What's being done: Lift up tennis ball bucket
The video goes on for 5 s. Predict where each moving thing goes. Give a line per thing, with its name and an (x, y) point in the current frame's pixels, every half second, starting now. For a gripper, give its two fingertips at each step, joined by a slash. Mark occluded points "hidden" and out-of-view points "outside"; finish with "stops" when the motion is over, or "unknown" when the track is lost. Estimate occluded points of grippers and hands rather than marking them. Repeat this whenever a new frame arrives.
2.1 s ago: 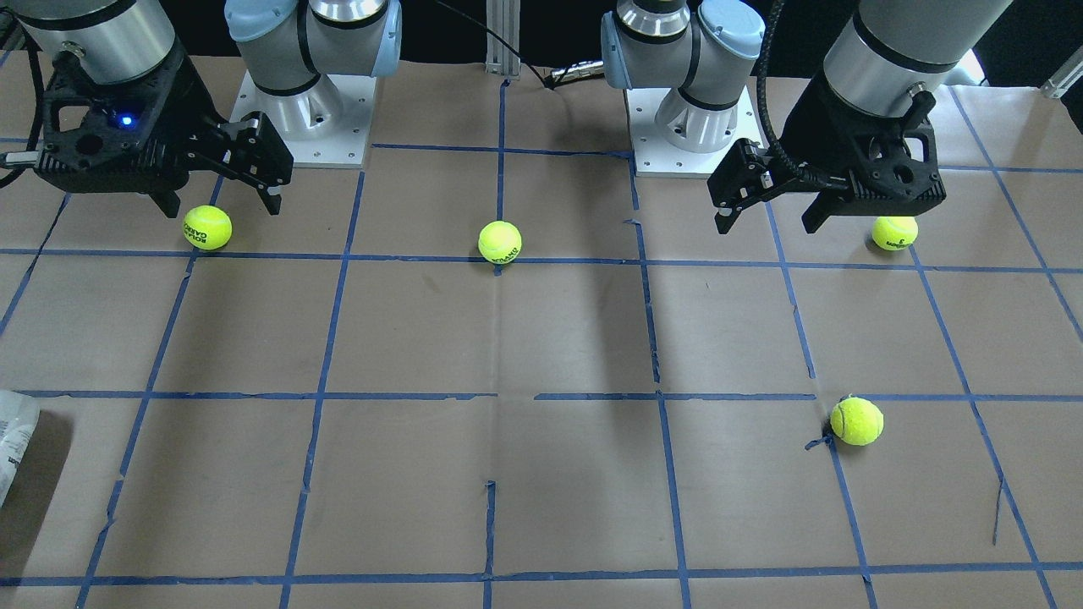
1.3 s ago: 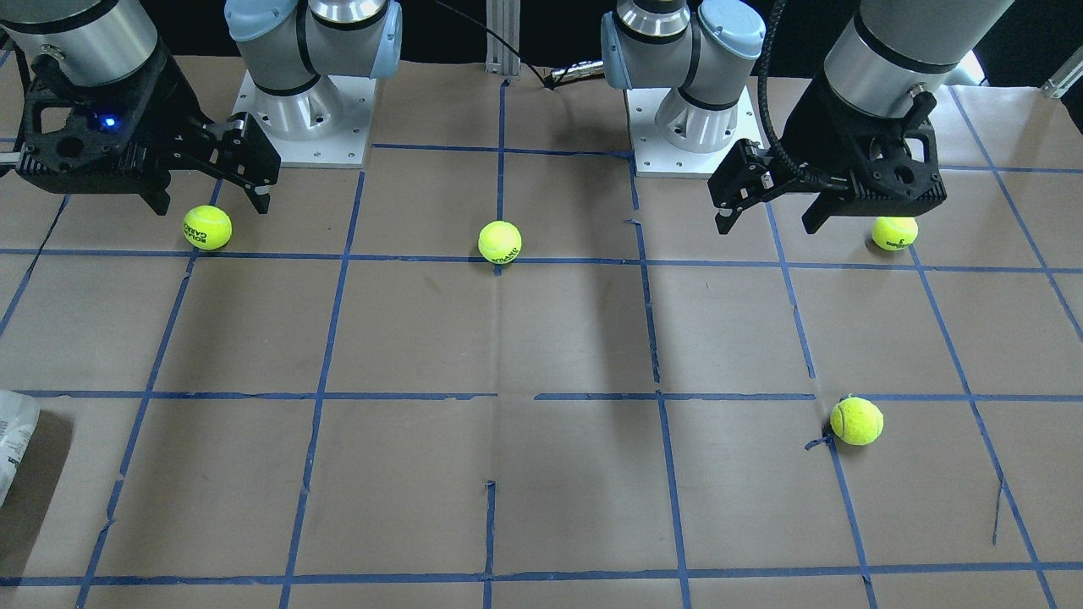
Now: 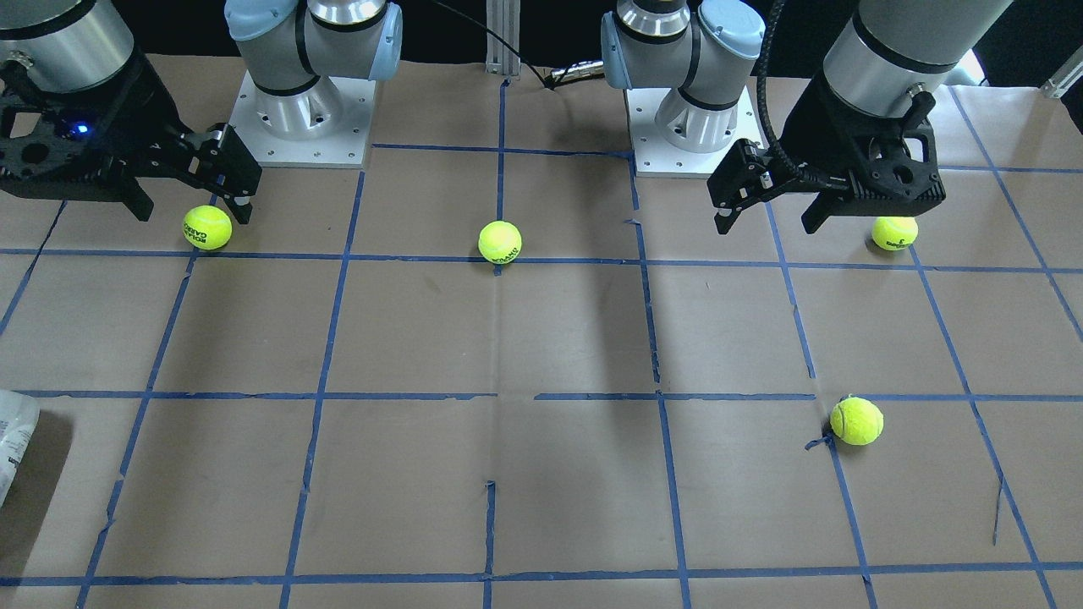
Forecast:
clear tennis ball can with white and blue label: (5, 445) (5, 445) (5, 445) (5, 445) (8, 453) (13, 470) (19, 487) (129, 486) (298, 453) (466, 420) (548, 402)
robot's right gripper: (240, 220)/(149, 217) (146, 315)/(62, 302) (21, 476)/outside outside outside (16, 479)/outside (36, 476)/outside (198, 488)/(141, 523) (433, 451)/(402, 498) (525, 394)/(519, 443) (541, 381)/(539, 424)

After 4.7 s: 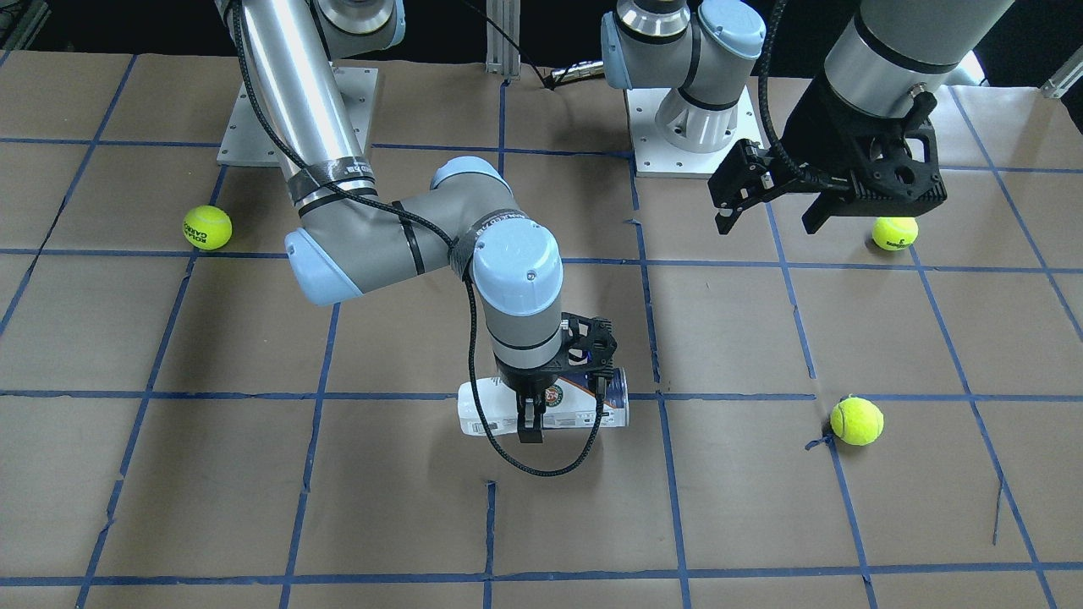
clear tennis ball can with white and blue label: (543, 404) (553, 400) (562, 395) (569, 392) (569, 392) (569, 392) (569, 392) (569, 392) (562, 392) (555, 394) (555, 403)
robot's left gripper: (802, 229)/(723, 229) (802, 229)/(722, 229) (801, 229)/(722, 230) (830, 232)/(755, 236) (804, 279)/(745, 277) (737, 360)/(692, 352) (677, 391)/(644, 370) (636, 388)/(611, 369) (619, 384)/(599, 371) (596, 381)/(590, 378) (565, 372)/(562, 371)
robot's right gripper: (536, 390)/(534, 429) (552, 363)/(547, 413) (563, 361)/(556, 417) (429, 368)/(376, 431) (295, 226)/(209, 277) (300, 198)/(209, 222) (268, 203)/(175, 203) (259, 207)/(164, 209) stops

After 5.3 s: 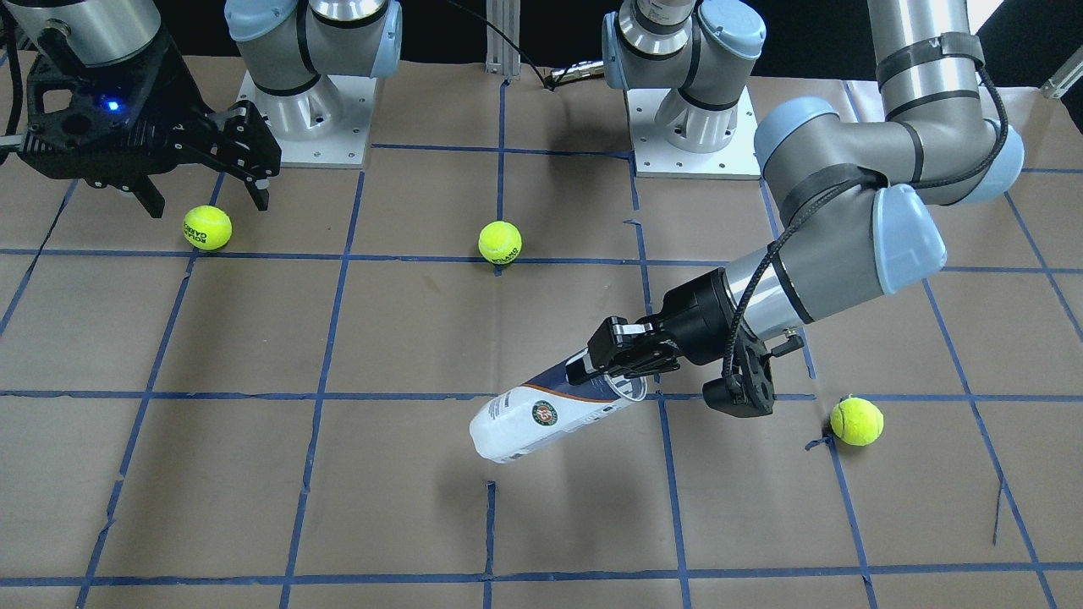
clear tennis ball can with white and blue label: (555, 409) (579, 434) (602, 458) (594, 469) (584, 469) (577, 466) stops
robot's left gripper: (570, 379)/(566, 377) (574, 418)/(570, 417) (581, 420)/(578, 420) (566, 441)/(564, 440) (568, 442)/(557, 439) (589, 437)/(544, 424) (637, 406)/(565, 389) (746, 295)/(658, 286) (796, 223)/(715, 222) (803, 238)/(725, 240) (812, 236)/(733, 238)

